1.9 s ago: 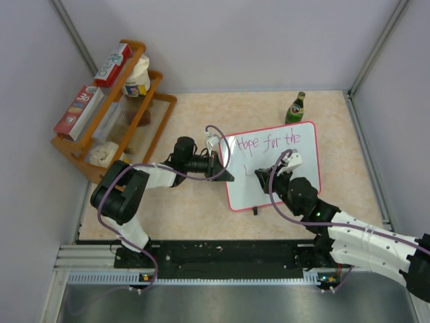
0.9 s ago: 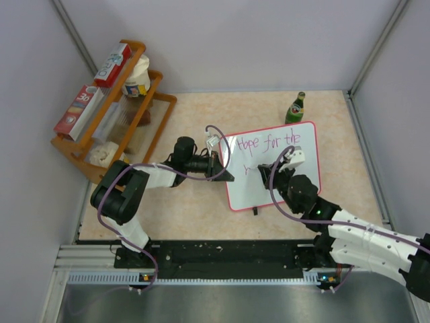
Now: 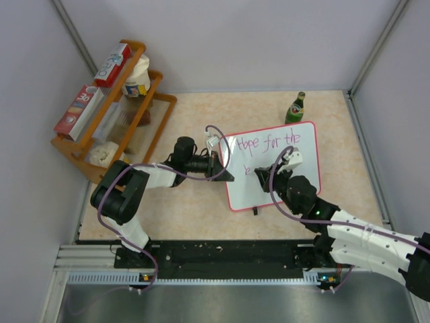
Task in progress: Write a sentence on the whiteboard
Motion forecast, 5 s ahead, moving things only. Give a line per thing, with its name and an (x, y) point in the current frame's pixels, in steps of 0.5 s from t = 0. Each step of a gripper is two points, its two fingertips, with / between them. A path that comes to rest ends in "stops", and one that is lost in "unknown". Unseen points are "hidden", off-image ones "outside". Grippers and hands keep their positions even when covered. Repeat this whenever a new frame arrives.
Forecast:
white marker pen: (259, 172) (265, 166) (265, 166) (265, 167) (265, 168) (267, 167) (269, 166) (267, 165) (267, 167) (267, 170) (269, 171)
robot's right gripper: (257, 169)/(258, 168) (264, 162)/(265, 162) (265, 164)/(266, 164) (264, 165)/(265, 165) (265, 164)/(266, 164) (265, 164)/(266, 163) (269, 162)/(270, 162) (268, 161)/(269, 161) (266, 163)/(267, 163) (268, 167)/(269, 167) (270, 167)/(271, 167)

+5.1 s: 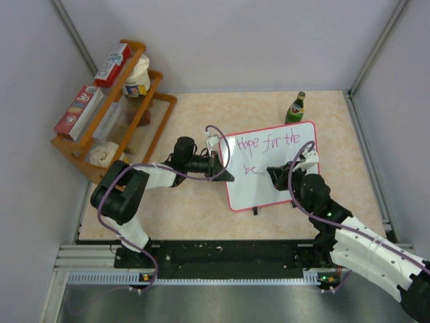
white marker pen: (269, 171) (271, 162) (272, 161) (272, 164) (271, 164) (270, 166) (271, 168) (271, 170) (269, 170) (272, 169) (275, 167)
robot's right gripper: (270, 167)/(271, 167) (271, 159)/(273, 159) (272, 159)/(273, 159) (272, 161)/(273, 161) (271, 161)/(272, 161) (269, 162)/(270, 162) (271, 164)/(272, 164) (272, 166)/(273, 166) (268, 167)/(269, 167) (275, 164)/(276, 164) (275, 164)/(276, 164)

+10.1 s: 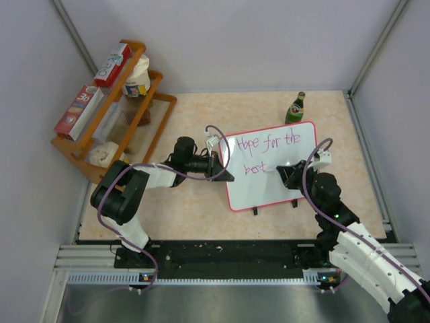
white marker pen: (278, 169) (279, 169) (281, 166) (282, 162) (280, 161) (277, 162) (274, 168) (270, 186) (266, 208) (263, 219) (263, 223)
robot's right gripper: (279, 166)/(280, 167) (280, 166)/(281, 166) (281, 164)/(282, 164) (283, 159)/(284, 159) (281, 158)/(282, 158) (279, 159)/(280, 159) (276, 162)/(277, 162) (272, 177)/(273, 177) (268, 203)/(269, 203) (266, 214)/(267, 214) (266, 219)/(267, 220)

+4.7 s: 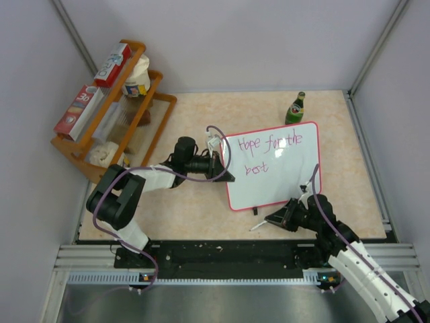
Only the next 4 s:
robot's left gripper: (233, 179)/(234, 179) (233, 179)/(234, 179) (233, 179)/(234, 179) (233, 179)/(234, 180) (223, 187)/(230, 192) (215, 181)/(225, 190) (202, 173)/(217, 181) (191, 169)/(208, 174) (186, 170)/(204, 173)
robot's right gripper: (266, 218)/(267, 219) (266, 219)/(267, 220) (265, 218)/(268, 221) (262, 208)/(273, 217) (263, 198)/(276, 202) (263, 195)/(278, 198) (264, 191)/(280, 194) (267, 183)/(285, 185) (276, 173)/(297, 176)

